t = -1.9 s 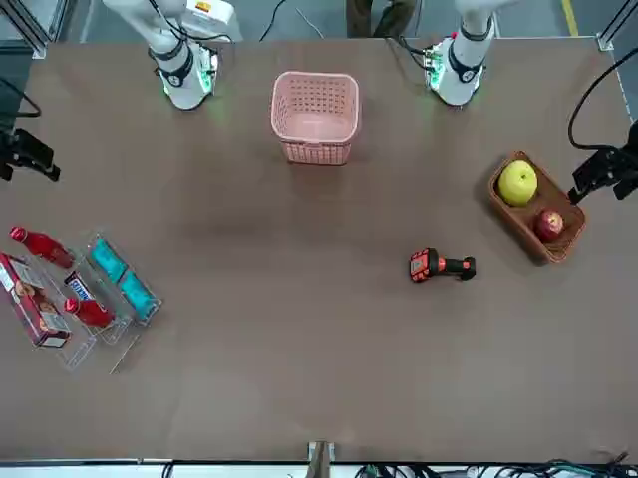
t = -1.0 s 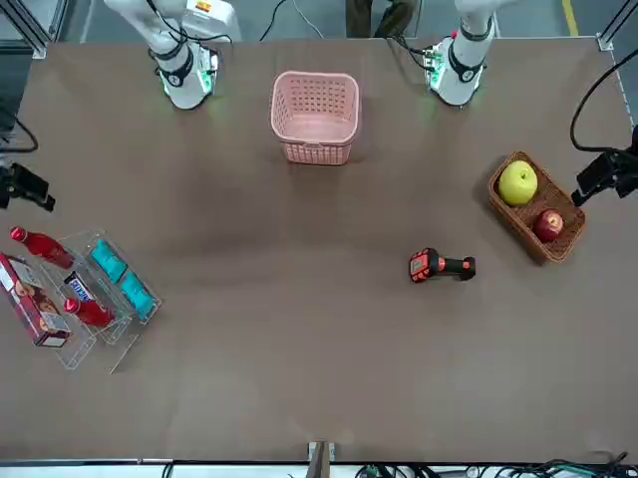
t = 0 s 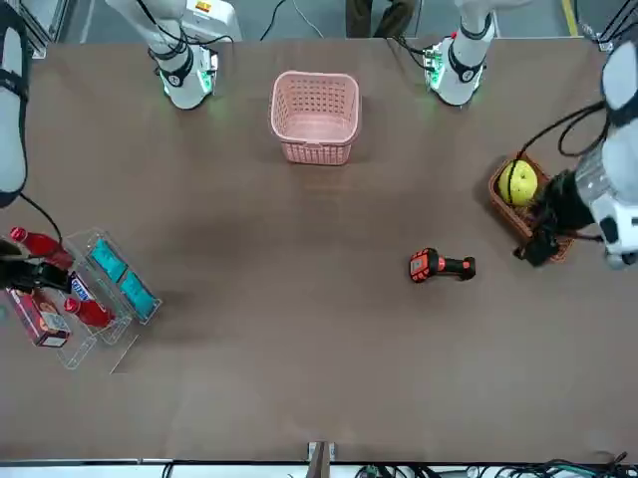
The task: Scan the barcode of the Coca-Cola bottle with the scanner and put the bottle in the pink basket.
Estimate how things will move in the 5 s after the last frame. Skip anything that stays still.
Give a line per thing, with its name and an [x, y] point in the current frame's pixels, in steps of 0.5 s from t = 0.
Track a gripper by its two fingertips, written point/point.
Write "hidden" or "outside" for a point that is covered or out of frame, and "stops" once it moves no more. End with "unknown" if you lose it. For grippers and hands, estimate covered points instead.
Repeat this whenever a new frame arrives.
red Coca-Cola bottle: [91, 313] [91, 313] [91, 313] [91, 313] [91, 313] [90, 312] [87, 304] [93, 275] [164, 252] [232, 237] [272, 225]
left gripper: [70, 290]/[30, 290] [84, 299]/[62, 307] [88, 298]/[72, 309] [90, 298]/[75, 311] [87, 299]/[74, 310] [82, 302]/[76, 309] [76, 291]/[70, 299] [81, 261]/[75, 270] [151, 239]/[145, 248] [226, 221]/[218, 227] [269, 208]/[260, 213]
right gripper: [517, 254]/[534, 231] [481, 298]/[484, 250] [460, 301]/[463, 249] [453, 294]/[455, 246] [453, 285]/[455, 245] [456, 283]/[458, 244] [453, 285]/[455, 247] [452, 288]/[454, 249] [449, 287]/[451, 251] [448, 281]/[450, 257] [447, 279]/[449, 263]

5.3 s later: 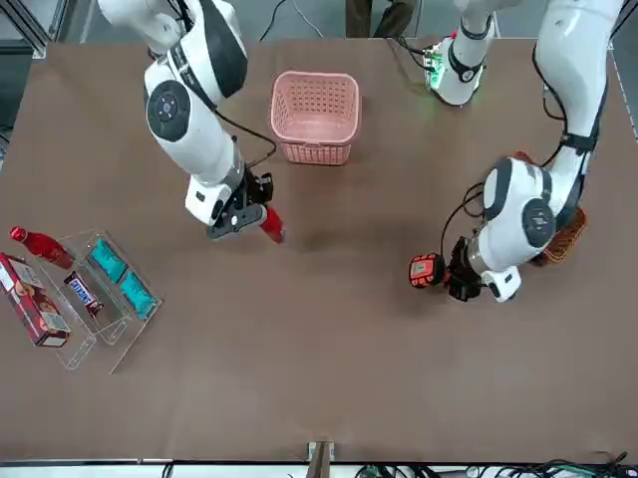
red Coca-Cola bottle: [270, 221] [290, 220] [316, 226] [325, 233] [328, 235] [330, 234] [332, 234] [331, 234] [323, 223] [312, 198] [300, 129]
red and black barcode scanner: [439, 272] [420, 269] [404, 256] [391, 249] [386, 248] [385, 249] [385, 251] [385, 251] [387, 253] [399, 258] [437, 270]
left gripper: [266, 204]/[257, 210] [278, 202]/[270, 209] [302, 205]/[295, 212] [311, 211]/[303, 217] [314, 213]/[306, 219] [315, 212]/[308, 218] [317, 211]/[309, 218] [317, 211]/[309, 218] [309, 204]/[302, 212] [298, 183]/[292, 191] [292, 113]/[286, 120]
right gripper: [447, 282]/[449, 266] [430, 281]/[432, 265] [413, 269]/[415, 254] [400, 263]/[402, 248] [395, 262]/[397, 247] [394, 263]/[396, 248] [394, 265]/[396, 250] [394, 265]/[396, 250] [397, 266]/[398, 251] [409, 269]/[409, 254] [447, 279]/[445, 263]

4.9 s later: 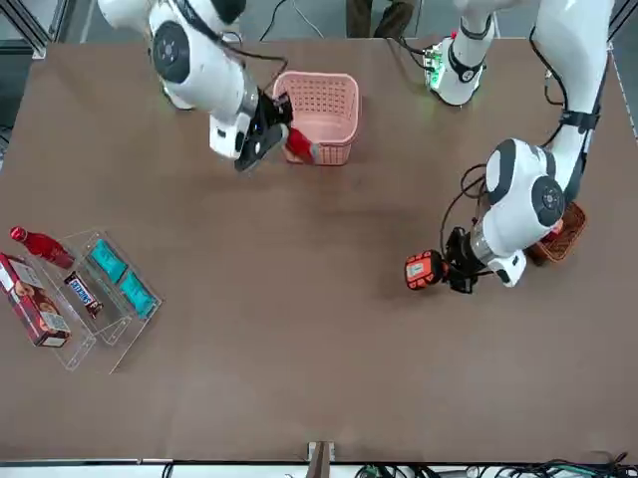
red Coca-Cola bottle: [298, 143] [308, 73] [325, 83] [328, 118] [327, 133] stops
red and black barcode scanner: [434, 269] [449, 275] [444, 274] [439, 270] stops
left gripper: [288, 128]/[282, 136] [309, 52]/[300, 56] [328, 61]/[318, 63] [333, 101]/[323, 103] [332, 118]/[321, 121] [334, 118]/[316, 122] [332, 112]/[296, 122] [263, 143]/[224, 152] [145, 187]/[103, 191] [84, 189]/[39, 189] [68, 188]/[21, 189]
right gripper: [444, 278]/[443, 262] [459, 282]/[456, 266] [454, 281]/[452, 265] [447, 278]/[447, 262] [446, 279]/[446, 262] [444, 287]/[446, 254] [456, 292]/[461, 255] [518, 301]/[529, 265] [576, 277]/[591, 260] [611, 231]/[629, 219] [582, 204]/[623, 194]

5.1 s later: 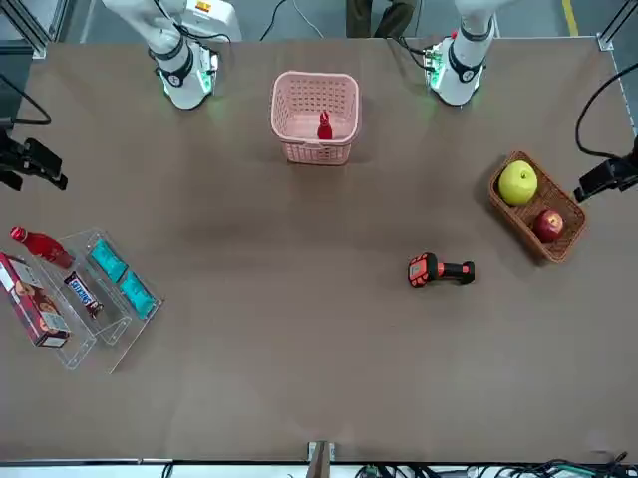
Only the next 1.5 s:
right gripper: [576, 199]/[622, 189] [558, 197]/[601, 189] [571, 180]/[618, 175] [564, 188]/[610, 183]

